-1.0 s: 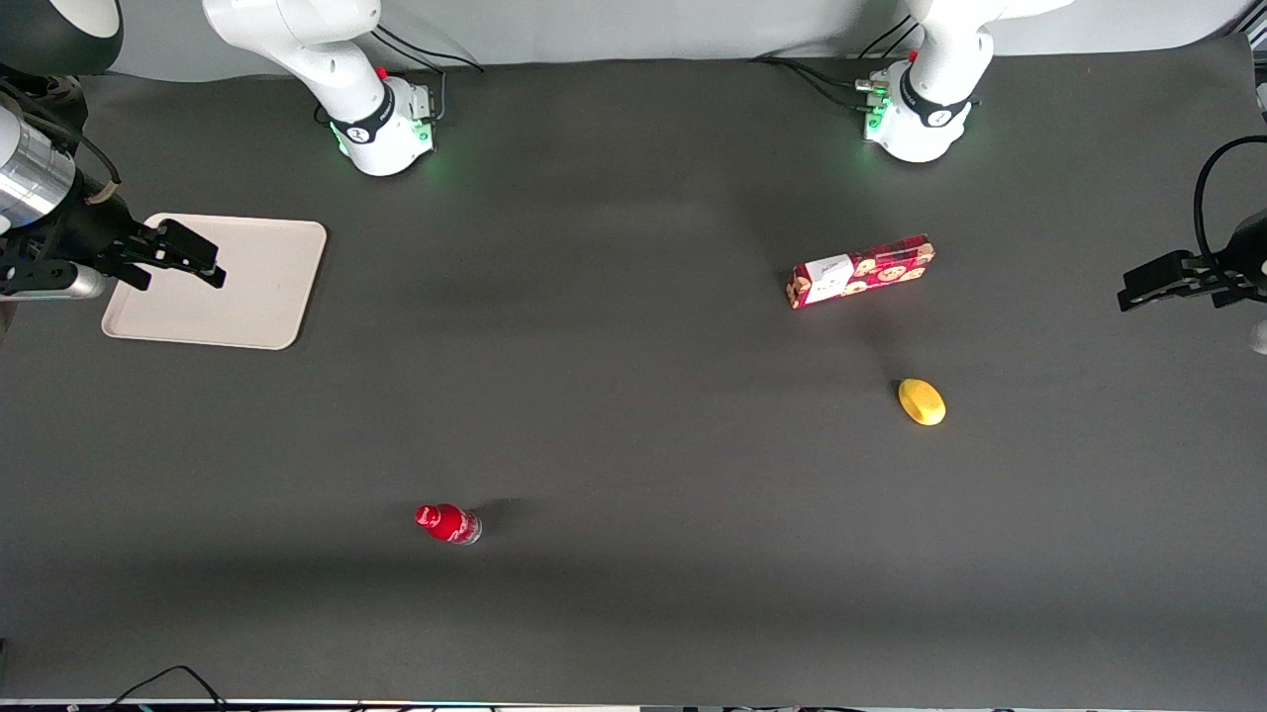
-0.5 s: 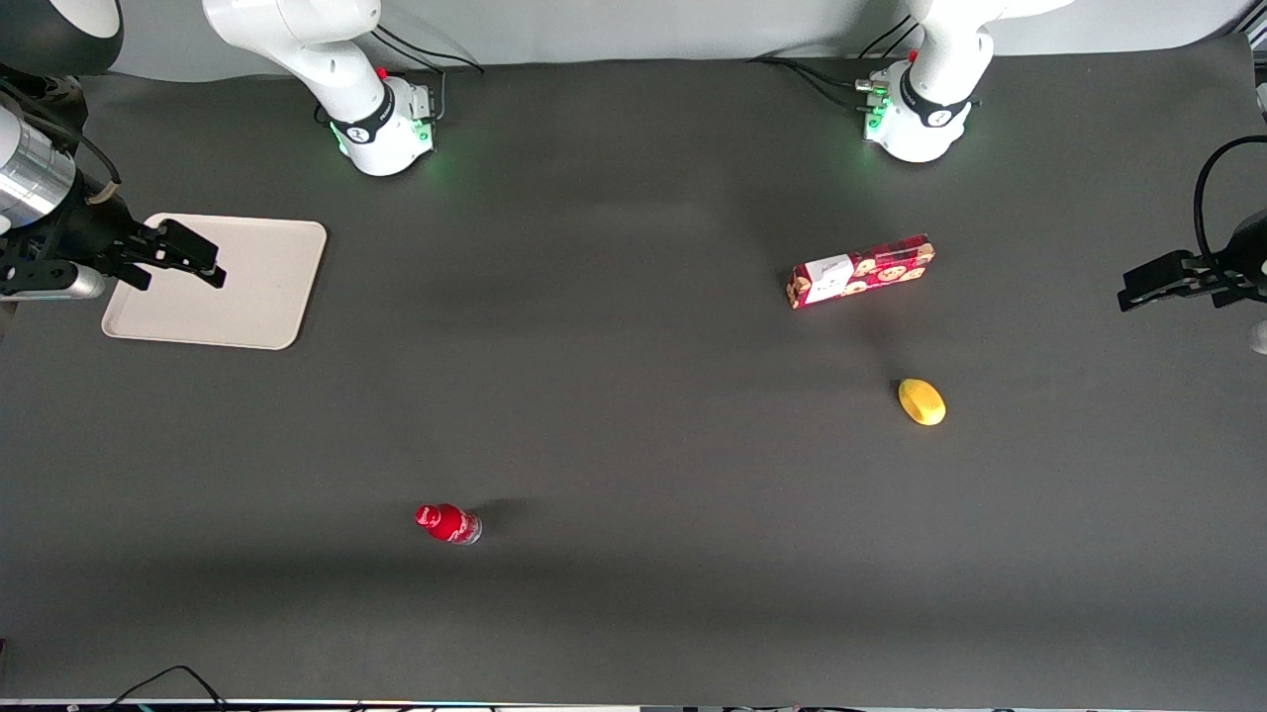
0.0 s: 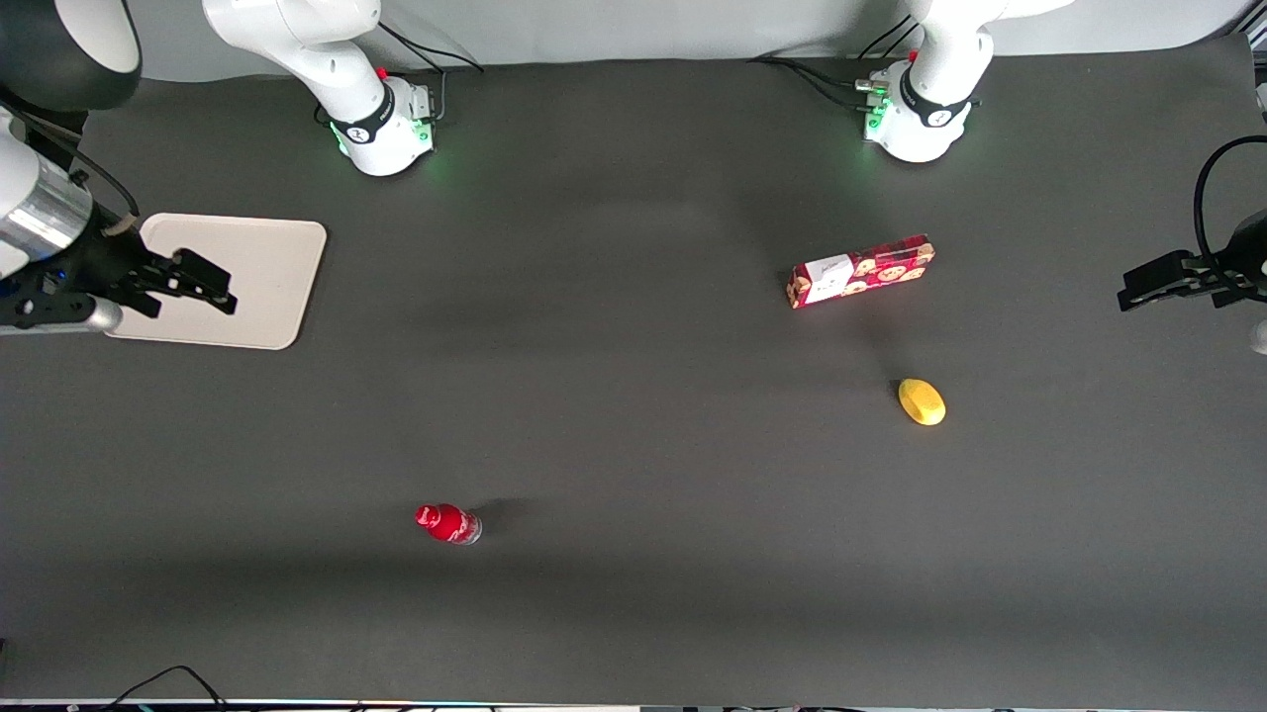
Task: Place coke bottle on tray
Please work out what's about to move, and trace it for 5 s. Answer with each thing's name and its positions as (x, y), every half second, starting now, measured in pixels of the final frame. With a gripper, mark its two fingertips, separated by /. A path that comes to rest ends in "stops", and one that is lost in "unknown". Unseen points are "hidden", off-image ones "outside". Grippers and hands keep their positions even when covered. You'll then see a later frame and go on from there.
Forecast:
red coke bottle: (449, 524) (449, 524) (449, 524) (449, 524) (449, 524) (449, 524) (449, 524) (419, 509) (317, 459) (205, 386) (117, 308)
left gripper: (234, 309)/(228, 281) (350, 406)/(351, 383) (430, 484)/(434, 462) (458, 515)/(464, 493) (465, 520)/(471, 496) (464, 518)/(472, 494) (458, 518)/(466, 496) (418, 502)/(426, 486) (306, 453)/(316, 438) (188, 377)/(196, 362) (86, 295)/(93, 281)

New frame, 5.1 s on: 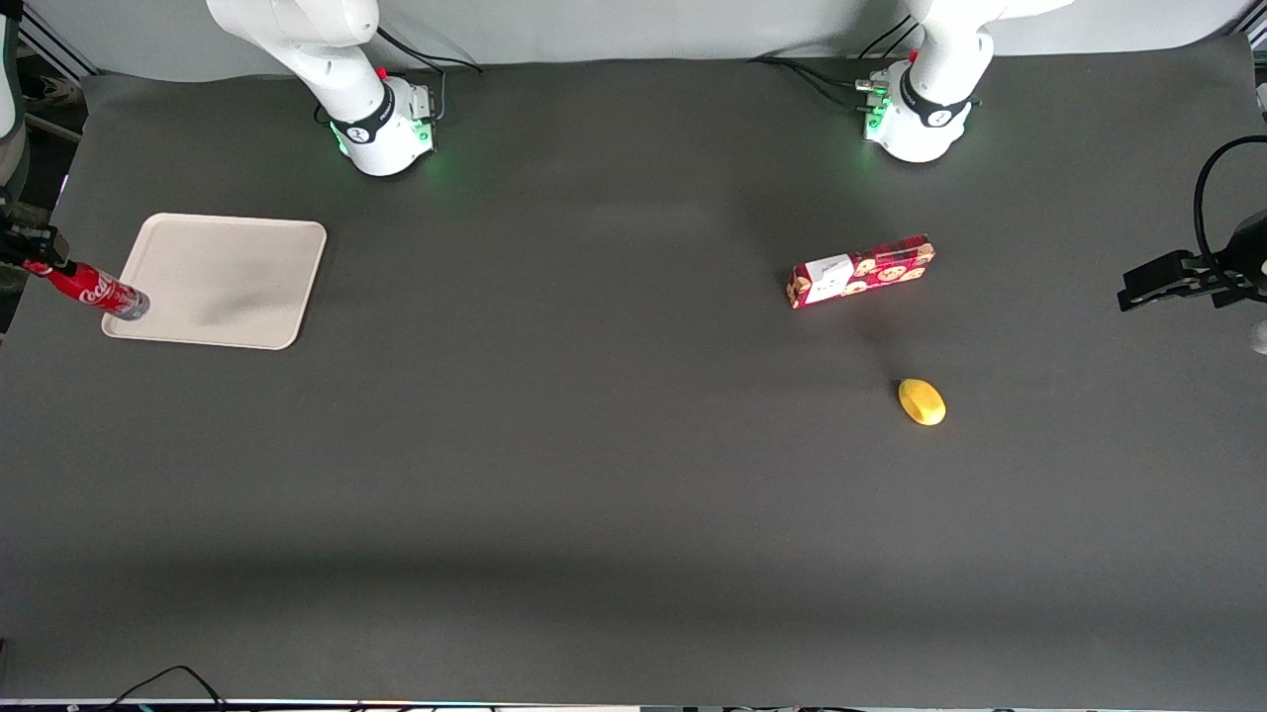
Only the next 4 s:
red coke bottle: (95, 289) (96, 253) (111, 257) stops
left gripper: (61, 275)/(67, 261) (63, 237)/(69, 224) (81, 239)/(89, 226) (87, 240)/(96, 227) (91, 241)/(101, 228) (89, 242)/(98, 228) (79, 262)/(83, 242) (119, 319)/(114, 292) (192, 330)/(188, 303)

